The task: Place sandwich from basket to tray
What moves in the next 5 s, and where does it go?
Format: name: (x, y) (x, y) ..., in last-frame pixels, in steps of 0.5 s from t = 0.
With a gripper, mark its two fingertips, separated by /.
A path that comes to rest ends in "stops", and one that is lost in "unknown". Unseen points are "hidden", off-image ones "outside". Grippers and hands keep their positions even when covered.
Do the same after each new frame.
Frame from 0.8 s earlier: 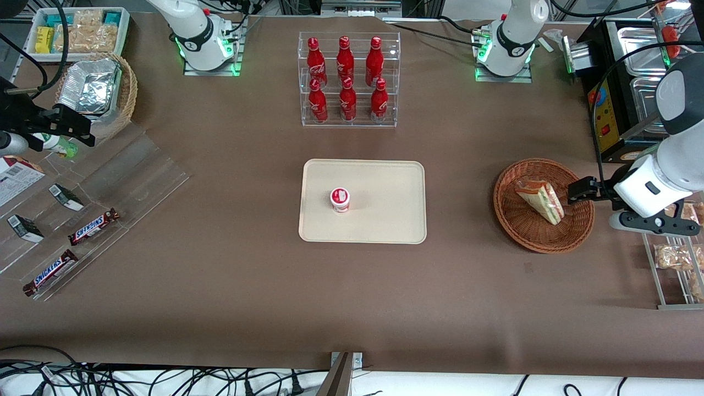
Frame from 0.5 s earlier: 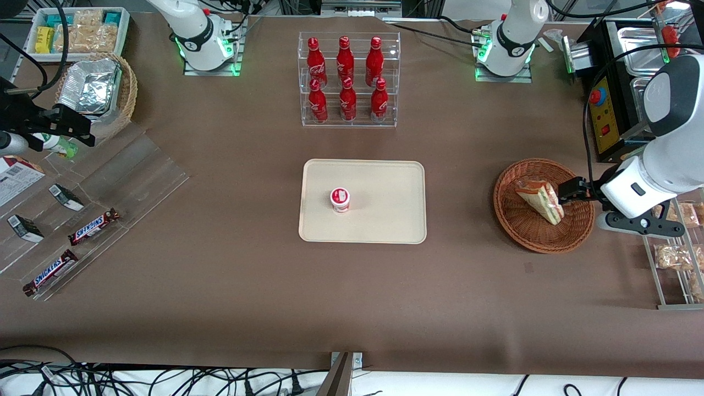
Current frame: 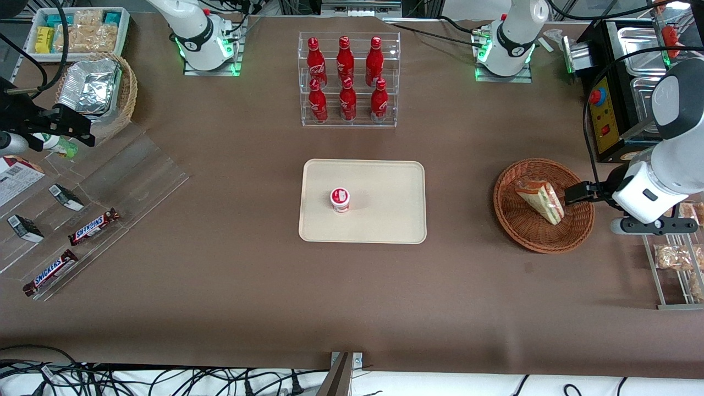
wrapped triangular sandwich: (541, 201) (541, 201) (541, 201) (541, 201) (541, 201) (541, 201) (541, 201) (535, 205) (497, 201) (444, 191) (403, 186)
gripper: (568, 201)/(608, 200) (574, 207)/(605, 189) (548, 213)/(571, 191) (543, 202)/(565, 181) (538, 200)/(560, 180) (534, 204)/(554, 183) (537, 200)/(546, 189) (529, 200)/(537, 192) (508, 192)/(519, 184) (433, 174)/(445, 170) (388, 168)/(401, 166)

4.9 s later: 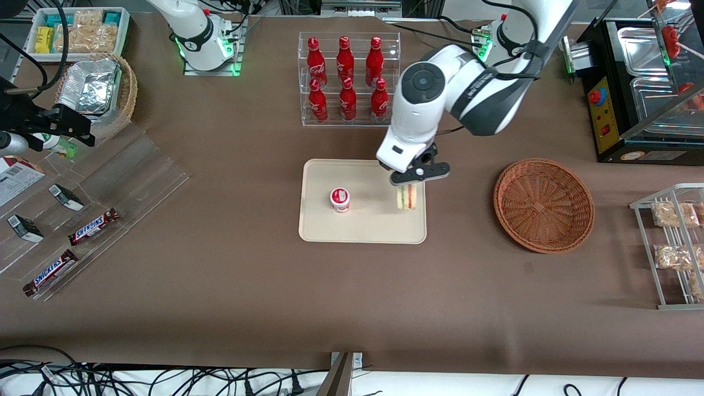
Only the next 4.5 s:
wrapped triangular sandwich: (406, 185) (396, 189) (387, 194) stops
gripper: (396, 171)/(409, 168) (381, 174)/(394, 173) (380, 183)/(392, 182) (378, 185)/(389, 184) (375, 185)/(391, 184) (372, 192)/(401, 188) (429, 208)/(462, 199) (531, 207)/(569, 198) (564, 207)/(603, 204) (586, 201)/(623, 203)

